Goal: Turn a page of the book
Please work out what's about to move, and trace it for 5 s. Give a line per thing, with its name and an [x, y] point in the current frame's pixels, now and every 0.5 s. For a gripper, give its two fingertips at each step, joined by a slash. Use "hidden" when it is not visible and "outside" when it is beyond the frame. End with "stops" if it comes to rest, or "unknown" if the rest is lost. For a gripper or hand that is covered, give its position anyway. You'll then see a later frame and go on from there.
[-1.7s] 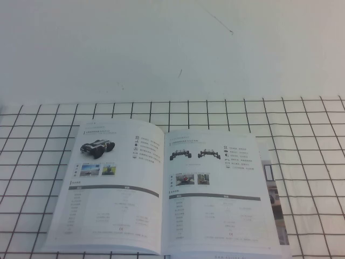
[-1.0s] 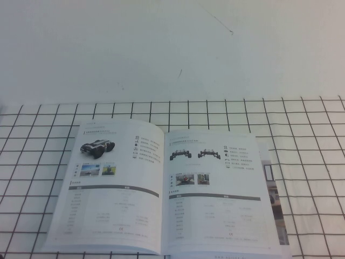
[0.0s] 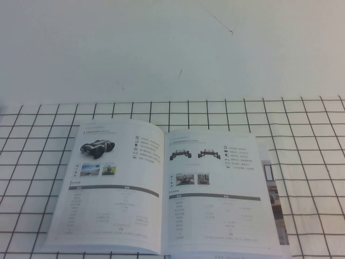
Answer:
robot's left gripper: outside outside outside outside outside [16, 154]/[16, 154] [55, 161]/[55, 161] [95, 148]/[95, 148] [115, 184]/[115, 184] [113, 209]/[113, 209] [113, 210]/[113, 210]
robot's right gripper: outside outside outside outside outside outside outside [314, 177]/[314, 177] [272, 184]/[272, 184] [265, 197]/[278, 199] [260, 206]/[273, 208]

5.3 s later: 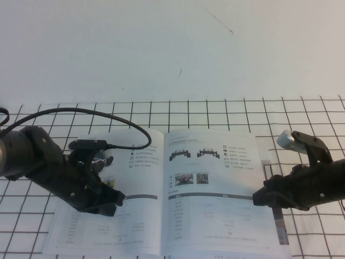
robot's right gripper: [256, 201]/[268, 203] [256, 204]/[268, 206] [247, 200]/[258, 202] [246, 191]/[257, 192] [255, 188]/[267, 187] [255, 196]/[267, 195] [254, 196]/[266, 196] [249, 195]/[261, 195] [241, 195]/[252, 196] [247, 195]/[258, 195] [251, 193]/[263, 193]

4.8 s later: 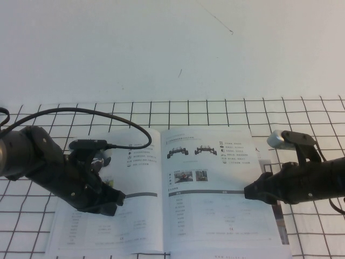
book page with two robot chassis pictures: [215, 187] [214, 186] [214, 186] [214, 186] [210, 184] [203, 182] [197, 177] [203, 180] [209, 183] [213, 185] [213, 185]
robot's right gripper: [248, 196]/[260, 196] [257, 180]/[270, 179] [254, 196]/[266, 195] [245, 198]/[256, 197] [246, 199]/[258, 198] [222, 210]/[232, 207] [193, 179]/[202, 177] [220, 161]/[232, 157] [241, 191]/[259, 186] [246, 188]/[264, 184] [245, 188]/[264, 184]

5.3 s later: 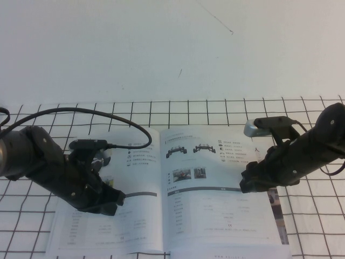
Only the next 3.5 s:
robot's left gripper: [114, 209]/[114, 209] [114, 209]/[114, 209] [114, 209]/[114, 209] [114, 209]/[114, 209] [114, 209]/[114, 209] [114, 209]/[114, 209] [112, 202]/[112, 202] [81, 127]/[81, 127]
robot's right gripper: [244, 188]/[262, 184] [242, 188]/[260, 185] [226, 184]/[243, 182] [247, 182]/[265, 177] [241, 187]/[259, 184] [221, 183]/[237, 182] [216, 168]/[230, 164] [261, 61]/[261, 61]

